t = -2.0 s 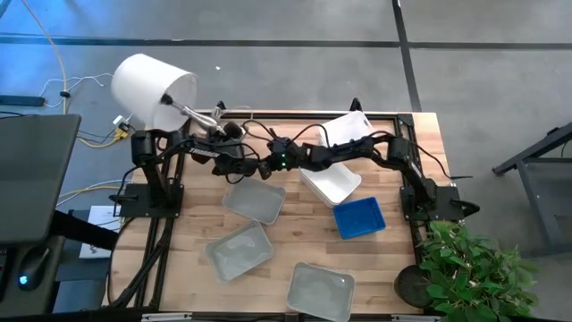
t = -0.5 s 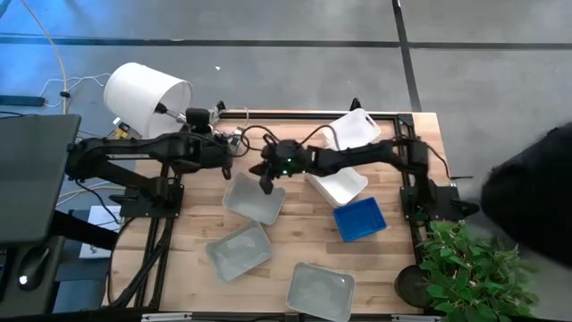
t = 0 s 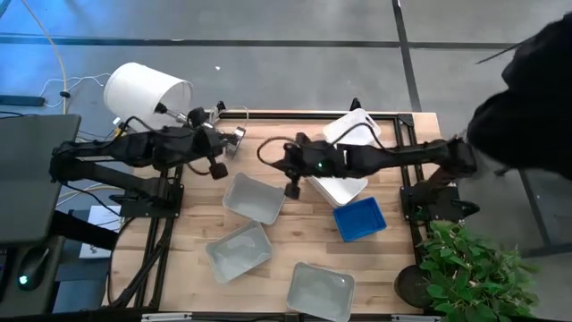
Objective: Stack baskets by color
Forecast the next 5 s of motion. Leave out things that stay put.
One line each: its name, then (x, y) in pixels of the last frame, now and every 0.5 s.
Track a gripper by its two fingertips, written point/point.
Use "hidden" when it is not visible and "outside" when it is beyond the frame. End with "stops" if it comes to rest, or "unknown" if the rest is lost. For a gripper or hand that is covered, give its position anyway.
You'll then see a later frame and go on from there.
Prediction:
robot's left gripper: (237, 134)/(237, 134) (250, 163)/(250, 163) (248, 173)/(248, 173) (244, 173)/(244, 173) (242, 169)/(242, 169) stops
robot's right gripper: (273, 164)/(273, 164) (300, 175)/(300, 175) (301, 172)/(301, 172) (302, 169)/(302, 169) (302, 167)/(303, 164) (314, 183)/(321, 172) (311, 194)/(319, 184) (325, 172)/(333, 165) (324, 135)/(335, 130) (319, 132)/(329, 130) (321, 135)/(328, 133)

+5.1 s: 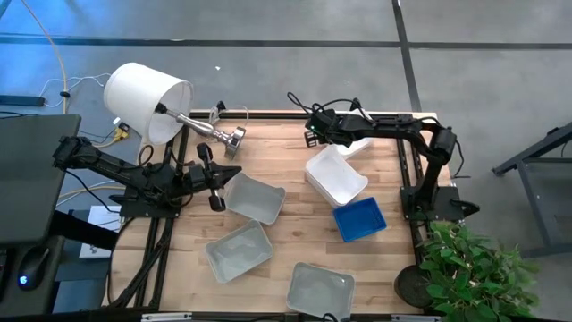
white basket: (349, 133) (355, 135) (359, 123) (347, 137) (343, 168) (340, 165) (336, 165) (331, 166) (330, 170) stops
robot's right gripper: (323, 134)/(327, 133) (326, 135)/(326, 135) (329, 122)/(329, 122) (324, 137)/(324, 137) (343, 208)/(343, 208) (351, 199)/(351, 199) (352, 198)/(352, 198) (349, 197)/(349, 197) (346, 205)/(346, 205) (343, 202)/(343, 202) (342, 196)/(342, 195)

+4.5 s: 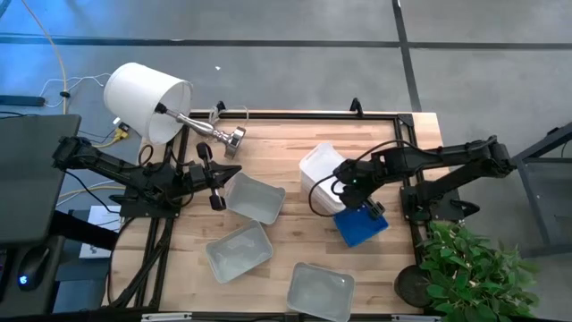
robot's right gripper: (343, 202)/(343, 202) (342, 196)/(342, 195) (338, 197)/(334, 189) (330, 180)/(327, 170) (331, 154)/(336, 147) (336, 155)/(343, 149) (337, 159)/(344, 154) (338, 153)/(346, 148) (338, 153)/(345, 147) (342, 150)/(343, 149) (342, 149)/(343, 149)

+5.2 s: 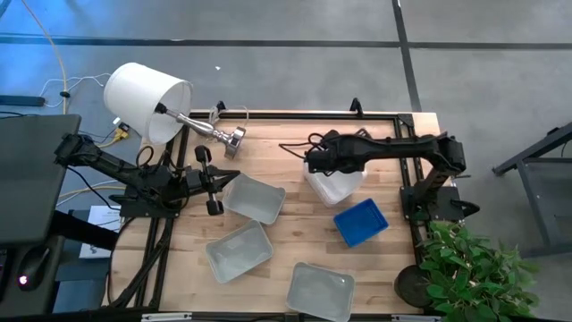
robot's right gripper: (344, 147)/(344, 147) (346, 139)/(346, 139) (349, 144)/(349, 144) (348, 145)/(348, 145) (345, 153)/(345, 153) (348, 157)/(348, 157) (345, 156)/(345, 156) (346, 154)/(350, 151) (332, 153)/(341, 145) (317, 166)/(319, 164) (312, 172)/(312, 172)

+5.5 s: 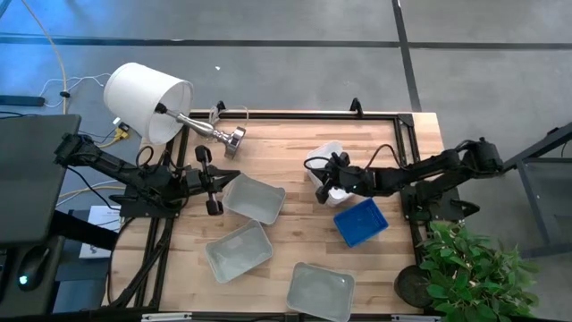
robot's left gripper: (240, 172)/(240, 172) (241, 174)/(241, 174) (242, 170)/(242, 170) (238, 177)/(238, 177) (235, 178)/(235, 178) (235, 178)/(235, 178) (234, 177)/(235, 178) (234, 168)/(235, 184) (232, 162)/(239, 175) (227, 177)/(235, 189) (229, 178)/(236, 188)
robot's right gripper: (311, 170)/(311, 170) (326, 158)/(326, 158) (340, 168)/(340, 168) (326, 179)/(326, 179) stops

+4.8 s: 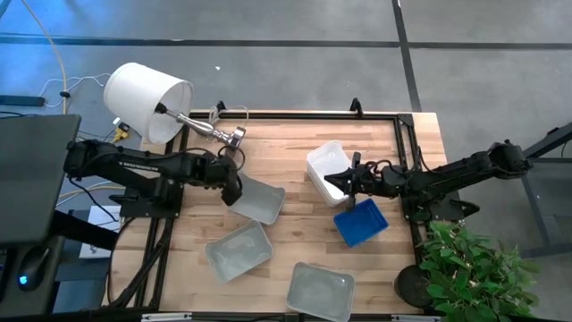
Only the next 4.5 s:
gray basket: (254, 199) (254, 199) (246, 198) (246, 186) (236, 201) (206, 270) (189, 295) (196, 291) (199, 291) (201, 289)
gray basket: (239, 251) (239, 251) (220, 275) (213, 284) stops
robot's left gripper: (227, 175)/(235, 185) (231, 178)/(234, 183) (232, 179)/(232, 179) (234, 151)/(234, 151) (233, 163)/(233, 163) (219, 229)/(219, 229) (217, 252)/(217, 252) (224, 255)/(224, 255) (226, 261)/(226, 261) (228, 257)/(228, 257)

